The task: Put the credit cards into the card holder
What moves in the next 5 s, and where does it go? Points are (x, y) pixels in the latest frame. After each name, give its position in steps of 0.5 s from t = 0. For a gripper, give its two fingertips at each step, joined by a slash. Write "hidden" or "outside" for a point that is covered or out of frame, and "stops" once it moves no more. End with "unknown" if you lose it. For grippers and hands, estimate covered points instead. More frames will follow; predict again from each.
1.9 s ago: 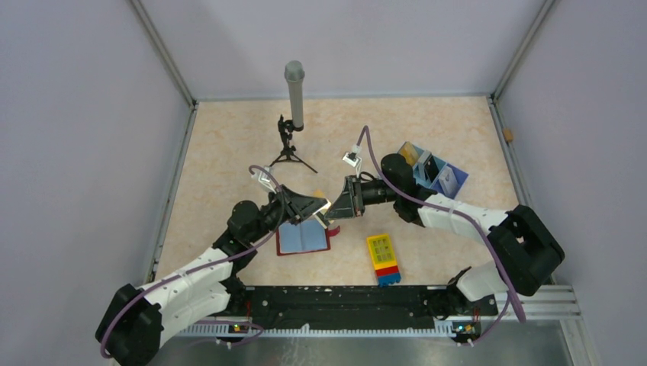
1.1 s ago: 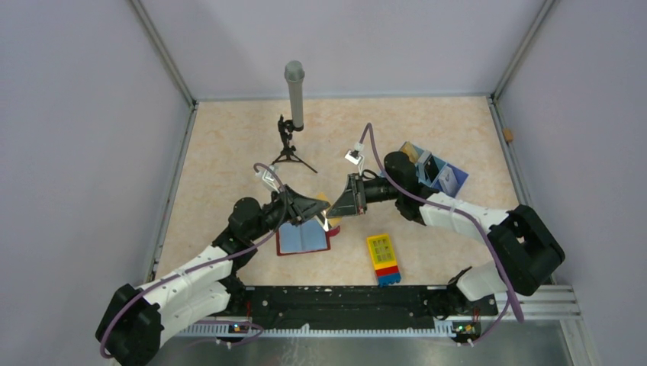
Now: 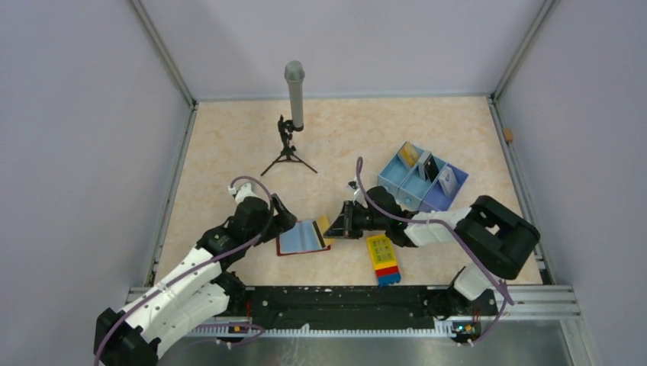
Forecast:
red card holder: (303, 237) (303, 237) (303, 237) (303, 237) (304, 236) (304, 236) (306, 235) (308, 234) (322, 226) (325, 224) (327, 222)
gold credit card with black stripe: (323, 232) (318, 234) (315, 235) (313, 235) (311, 234) (309, 232) (310, 231) (311, 230) (325, 224) stops
robot's left gripper: (271, 230)/(294, 218) (269, 241)/(282, 233) (272, 241)/(281, 236) (274, 238)/(280, 235) (275, 237)/(280, 235) (277, 236)/(280, 234) (277, 236)/(280, 234) (276, 238)/(280, 236) (275, 240)/(283, 235) (279, 237)/(293, 231) (296, 233)/(309, 226)
robot's right gripper: (324, 234)/(324, 234) (312, 237)/(312, 237) (311, 243)/(311, 243) (308, 242)/(308, 242) (308, 242)/(308, 242) (306, 237)/(306, 237) (302, 238)/(302, 238) (299, 236)/(306, 237) (307, 230)/(321, 227) (315, 229)/(332, 222) (322, 227)/(336, 221)

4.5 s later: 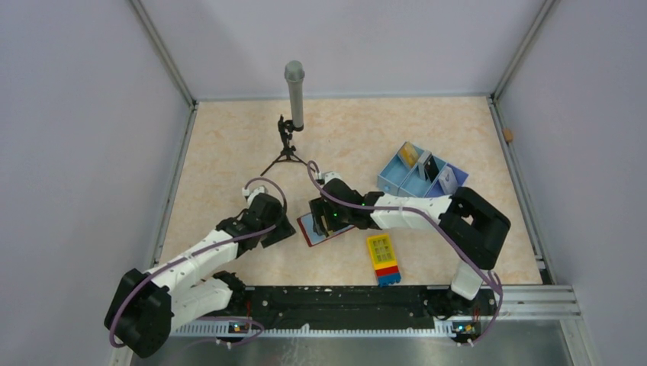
robot's left gripper: (280, 237)/(294, 230) (296, 233)/(309, 226) (301, 233)/(310, 227) (303, 231)/(309, 228) (298, 233)/(305, 229) (299, 230)/(306, 226) (303, 227)/(309, 224) (304, 227)/(309, 224) (305, 228)/(309, 226) (306, 228)/(309, 226) (296, 230)/(304, 226)
robot's right gripper: (315, 229)/(333, 222) (322, 227)/(336, 222) (323, 229)/(333, 226) (324, 230)/(331, 228) (325, 230)/(334, 228) (325, 241)/(333, 242) (322, 242)/(328, 243) (322, 242)/(327, 243) (322, 237)/(325, 237) (317, 232)/(320, 233) (319, 234)/(326, 235)

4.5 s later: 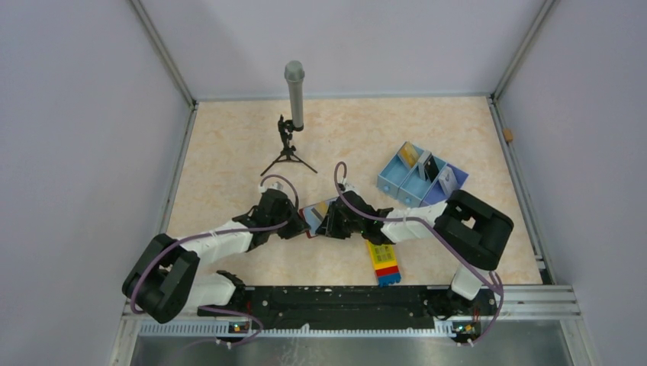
robot's right gripper: (316, 232)/(319, 232) (320, 234)/(328, 234) (332, 217)/(340, 216) (331, 217)/(335, 216) (327, 222)/(329, 221) (326, 223)/(326, 223) (328, 224)/(328, 224) (330, 224)/(330, 224) (330, 224)/(330, 224) (323, 223)/(323, 223) (324, 218)/(333, 217)

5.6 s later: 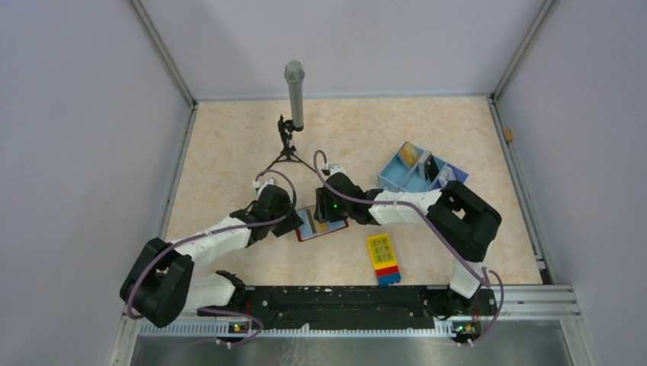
robot's left gripper: (293, 227)/(302, 222) (296, 223)/(303, 219) (294, 223)/(304, 218) (274, 223)/(298, 211) (251, 181)/(279, 174) (240, 186)/(269, 181) (240, 188)/(269, 182) (241, 188)/(270, 183) (242, 189)/(271, 184) (242, 189)/(271, 184) (255, 188)/(282, 185)
robot's right gripper: (316, 217)/(325, 215) (312, 220)/(317, 219) (308, 222)/(318, 220) (343, 181)/(365, 177) (384, 155)/(407, 154) (388, 151)/(409, 153) (390, 151)/(407, 152) (391, 146)/(403, 148) (397, 143)/(401, 144) (406, 141)/(406, 141) (418, 140)/(418, 140)

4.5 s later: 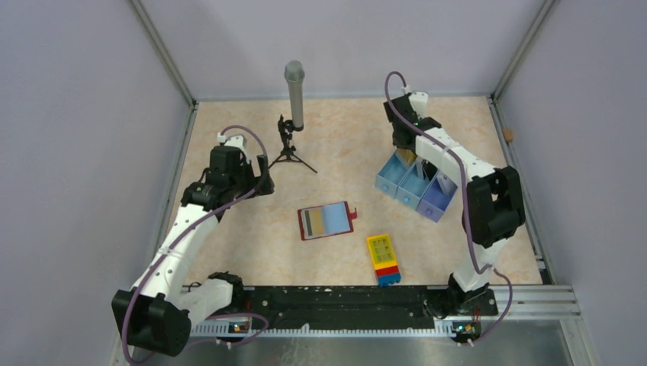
gold credit card with black stripe: (406, 155) (406, 154) (358, 192) (348, 205) (339, 218) (328, 224) (318, 222) stops
robot's left gripper: (243, 189)/(271, 184) (259, 188)/(285, 186) (318, 194)/(332, 205) (341, 204)/(343, 209) (342, 209)/(342, 209) (325, 221)/(325, 221) (318, 220)/(318, 220) (315, 223)/(315, 223) (319, 220)/(319, 220) stops
robot's right gripper: (408, 142)/(408, 142) (417, 139)/(417, 139) (360, 183)/(360, 183) (346, 198)/(346, 198) (343, 198)/(344, 196) (344, 200)/(355, 198) (350, 214)/(362, 212) (360, 214)/(360, 214) stops

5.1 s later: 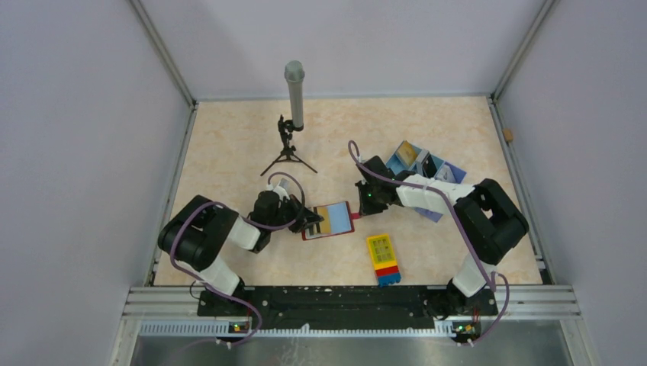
gold credit card with black stripe: (321, 220) (323, 220) (324, 219) (324, 219) (323, 217) (322, 218) (322, 219) (323, 219) (326, 219) (330, 218) (335, 217)
robot's left gripper: (323, 217)/(323, 217) (324, 217)/(324, 217) (326, 217)/(326, 217) (325, 216)/(327, 215) (320, 214)/(327, 210) (313, 213)/(328, 208) (301, 218)/(319, 213) (310, 220)/(323, 216) (315, 221)/(328, 217) (322, 220)/(334, 215) (327, 219)/(339, 214)

